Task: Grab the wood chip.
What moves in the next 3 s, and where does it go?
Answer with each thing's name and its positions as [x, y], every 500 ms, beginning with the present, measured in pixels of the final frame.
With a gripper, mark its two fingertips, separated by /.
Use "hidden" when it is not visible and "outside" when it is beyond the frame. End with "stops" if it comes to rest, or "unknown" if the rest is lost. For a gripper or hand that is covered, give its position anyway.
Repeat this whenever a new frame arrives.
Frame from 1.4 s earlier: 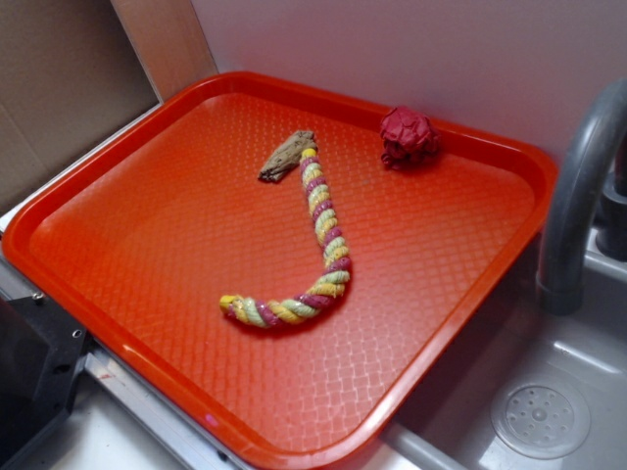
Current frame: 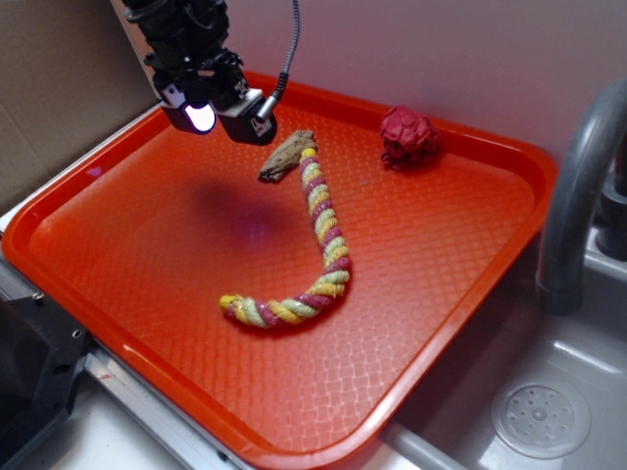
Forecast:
brown wood chip: [287, 156] [290, 156] [298, 155] [313, 149] [307, 155] [249, 170] [164, 159]
multicolored twisted rope: [328, 257] [333, 252] [345, 240] [355, 232] stops
black robot gripper: [199, 129]/[245, 139] [239, 151]/[282, 166] [272, 162]/[313, 180] [298, 146]/[335, 161] [299, 146]/[329, 155] [243, 163]/[264, 166] [163, 139]/[179, 142]

